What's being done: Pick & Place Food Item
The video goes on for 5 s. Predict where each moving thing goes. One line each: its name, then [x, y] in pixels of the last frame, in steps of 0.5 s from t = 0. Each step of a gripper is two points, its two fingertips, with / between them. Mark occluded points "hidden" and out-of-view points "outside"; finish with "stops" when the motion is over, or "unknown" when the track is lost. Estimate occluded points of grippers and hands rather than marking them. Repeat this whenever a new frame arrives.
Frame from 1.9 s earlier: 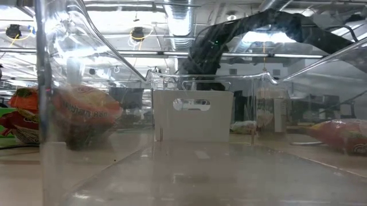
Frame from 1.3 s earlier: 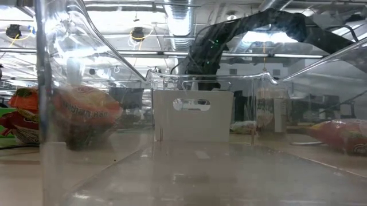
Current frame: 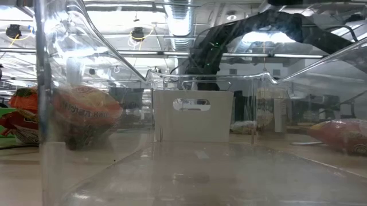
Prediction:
right gripper: [187, 104]/[205, 106] [197, 73]/[218, 73] [207, 41]/[230, 40] [221, 10]/[245, 9] outside outside outside outside outside [266, 65]/[275, 72] [263, 89]/[276, 92]

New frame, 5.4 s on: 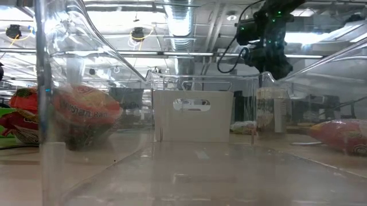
clear plastic jar: hidden hidden hidden hidden hidden [271, 94] [245, 66] [215, 65] [204, 90] [201, 103] [200, 106]
right gripper: [264, 101]/[279, 102] [261, 102]/[278, 102] [264, 101]/[279, 102] [264, 102]/[276, 102] [265, 99]/[276, 100] [267, 92]/[279, 93] [246, 55]/[257, 61] [217, 50]/[227, 55] [204, 78]/[215, 80] [201, 92]/[213, 93] [202, 95]/[214, 95]

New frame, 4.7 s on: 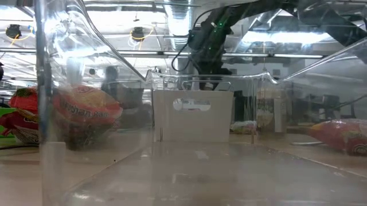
right gripper: [201, 94]/[212, 94] [201, 95]/[214, 95] [199, 97]/[213, 97] [198, 99]/[214, 99] [201, 94]/[213, 94] [213, 56]/[225, 56] [240, 27]/[252, 30] outside outside [270, 57]/[283, 61] [266, 73]/[281, 77]

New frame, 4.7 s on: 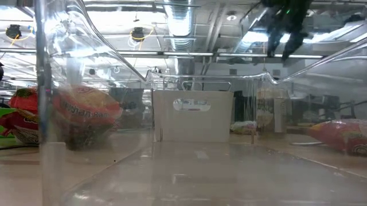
yellow lime chili ramen packet: [248, 128] [248, 128] [248, 128] [248, 128] [248, 128] [256, 120] [280, 75] [297, 24] [283, 13] [267, 3] [241, 16]
right gripper: [270, 57]/[283, 61] [264, 84]/[280, 87] [258, 109]/[276, 111] [253, 123]/[271, 124] [256, 123]/[268, 125] [261, 111]/[273, 112] [281, 58]/[293, 62] outside outside outside outside

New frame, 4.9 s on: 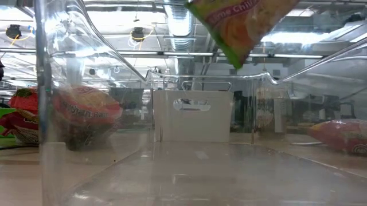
yellow lime chili ramen packet: [243, 11] [232, 35] [220, 59] [208, 77] [210, 88] [209, 90] [192, 94] [176, 98] stops
right gripper: outside outside outside [223, 34]/[243, 47] [227, 47]/[245, 60] [225, 47]/[243, 61] [214, 45]/[229, 62] [200, 42]/[212, 61] [205, 26]/[218, 38] outside outside

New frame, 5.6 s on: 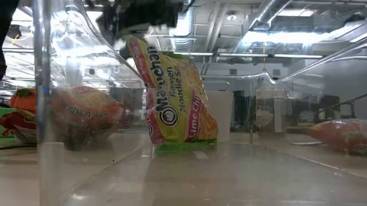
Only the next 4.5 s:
orange ramen packet: [69, 106] [69, 106] [69, 106] [66, 105] [64, 105] [65, 106] [66, 107] [72, 109] [102, 97] [115, 83]
left gripper: [110, 46]/[126, 60] [118, 76]/[131, 86] [113, 105]/[130, 111] [110, 112]/[127, 116] [108, 117]/[124, 119] [110, 117]/[123, 119] [112, 117]/[122, 118] [116, 110]/[124, 111] [118, 66]/[127, 68] [117, 51]/[126, 53]

